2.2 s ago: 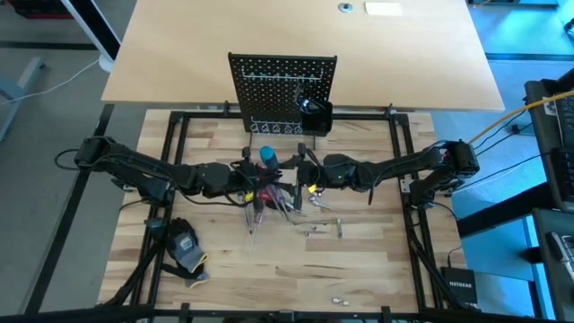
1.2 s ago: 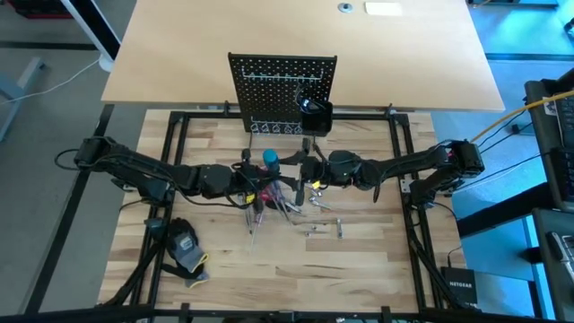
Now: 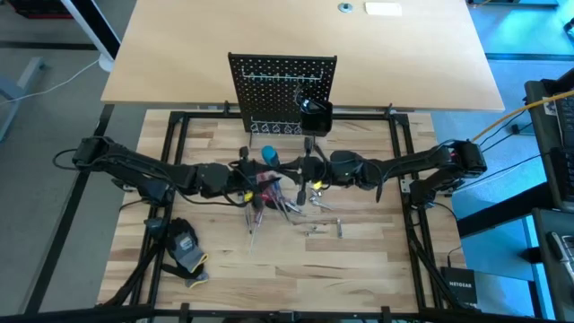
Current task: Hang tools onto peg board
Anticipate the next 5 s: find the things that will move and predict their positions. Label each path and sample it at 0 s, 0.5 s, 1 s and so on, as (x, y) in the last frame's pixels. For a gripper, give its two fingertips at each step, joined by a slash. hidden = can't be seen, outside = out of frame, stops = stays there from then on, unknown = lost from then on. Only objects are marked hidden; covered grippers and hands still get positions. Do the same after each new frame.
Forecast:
blue-handled screwdriver: (272, 162) (288, 144) (293, 109) (275, 102) (257, 94) (253, 84) (250, 80) (247, 76) (248, 73) (250, 69) (251, 68)
robot's left gripper: (277, 168)/(279, 177) (250, 152)/(253, 164) (248, 148)/(251, 159) (249, 150)/(253, 162) (244, 147)/(248, 158) stops
robot's right gripper: (274, 166)/(274, 165) (287, 150)/(287, 149) (285, 124)/(285, 124) (261, 108)/(262, 108) (252, 109)/(252, 108) (247, 103)/(247, 103) (246, 94)/(246, 93) (248, 92)/(249, 92) (249, 91)/(250, 90) (251, 87)/(252, 86) (254, 86)/(255, 85)

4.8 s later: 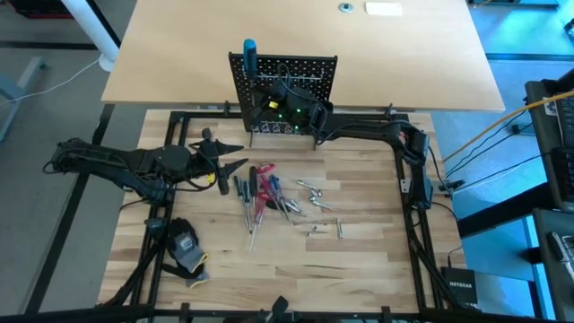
robot's left gripper: (244, 148)/(248, 159) (244, 148)/(248, 159) (244, 148)/(248, 159) (244, 148)/(248, 159) (244, 148)/(248, 159) (244, 149)/(248, 159) (244, 150)/(248, 160) (255, 176)/(257, 186) (264, 198)/(266, 208) stops
robot's right gripper: (253, 85)/(254, 84) (254, 87)/(255, 87) (253, 92)/(256, 89) (253, 101)/(261, 94) (251, 110)/(259, 103) (252, 126)/(258, 117) (293, 178)/(295, 166) (333, 213)/(335, 203) (342, 216)/(346, 206) (328, 212)/(333, 199) (324, 157)/(332, 143)

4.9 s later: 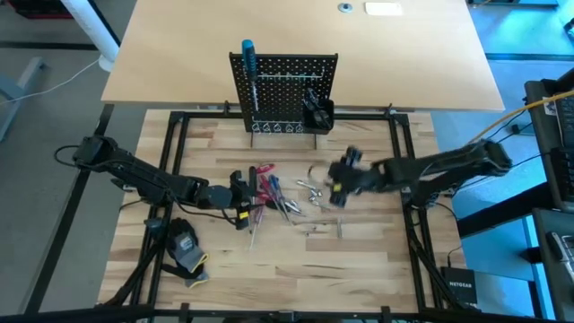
safety glasses: (315, 107) (315, 107) (315, 107) (314, 107) (312, 105) (314, 104) (314, 115) (315, 125) (314, 150) (310, 198) (304, 201)
robot's left gripper: (262, 195)/(263, 205) (262, 195)/(263, 205) (261, 195)/(263, 205) (261, 195)/(263, 205) (261, 195)/(263, 205) (261, 195)/(263, 204) (261, 195)/(263, 204) (264, 194)/(265, 204) (280, 173)/(282, 185) (284, 179)/(283, 192) (285, 191)/(281, 203)
robot's right gripper: (323, 177)/(329, 163) (317, 118)/(327, 106) (313, 110)/(323, 100) (315, 106)/(317, 104) (315, 104)/(316, 103) (318, 98)/(318, 98) (313, 102)/(313, 101) (316, 105)/(317, 105) (309, 159)/(309, 158) (302, 197)/(302, 196) (295, 198)/(295, 197)

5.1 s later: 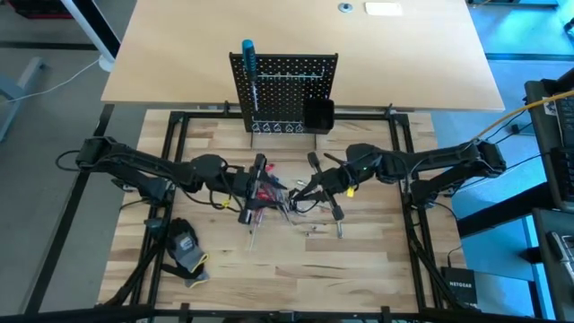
safety glasses: (303, 201) (299, 199) (292, 196) (290, 193) (288, 190) (287, 184) (285, 173) (288, 172) (291, 170) (294, 169) (320, 123)
robot's left gripper: (287, 190)/(284, 202) (287, 198)/(283, 209) (285, 204)/(285, 205) (283, 207)/(283, 207) (284, 206)/(283, 206) (284, 202)/(284, 202) (289, 187)/(289, 187) (289, 188)/(289, 188) (289, 188)/(289, 188) (288, 183)/(288, 189) (264, 183)/(263, 192)
robot's right gripper: (293, 200)/(293, 199) (290, 198)/(290, 197) (290, 191)/(289, 190) (290, 174)/(290, 173) (291, 174)/(291, 172) (310, 169)/(310, 159) (306, 192)/(305, 183) (295, 192)/(295, 182) (292, 189)/(292, 187) (295, 182)/(295, 181) (325, 132)/(325, 130)

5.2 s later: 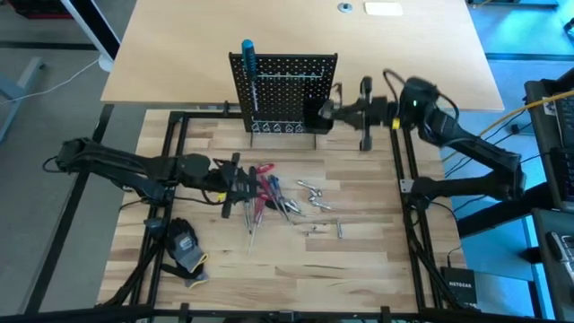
safety glasses: (331, 101) (334, 78) (336, 58) (340, 56) (344, 54) (338, 59) (331, 67) (326, 72) (327, 70) stops
robot's right gripper: (331, 112)/(331, 110) (336, 80)/(336, 78) (336, 66)/(336, 65) (334, 68)/(334, 66) (343, 60)/(344, 59) (338, 64)/(338, 63) (330, 76)/(330, 75) (324, 85)/(324, 84) (325, 82)/(325, 81) stops

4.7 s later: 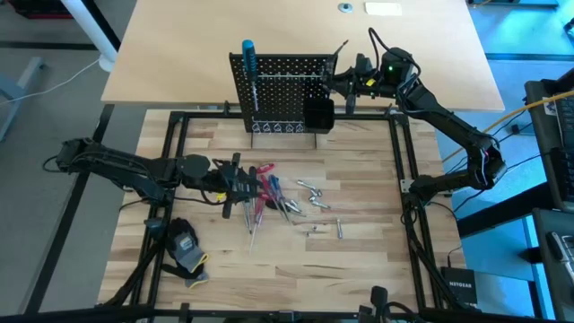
safety glasses: (330, 68) (329, 68) (327, 71) (327, 70) (329, 69) (332, 71) (334, 67) (343, 68) (337, 139) (330, 165) (324, 176)
robot's left gripper: (263, 185)/(262, 194) (263, 185)/(262, 194) (263, 185)/(262, 194) (263, 185)/(262, 194) (263, 185)/(262, 194) (263, 185)/(262, 194) (263, 185)/(262, 194) (263, 185)/(262, 194) (262, 166)/(261, 176) (284, 158)/(284, 170) (308, 173)/(308, 183)
robot's right gripper: (325, 82)/(326, 79) (325, 82)/(326, 80) (324, 86)/(324, 85) (323, 84)/(323, 83) (321, 85)/(321, 82) (325, 82)/(327, 74) (327, 80)/(329, 77) (335, 87)/(336, 86) (334, 163)/(334, 162) (314, 209)/(314, 208) (308, 215)/(307, 213)

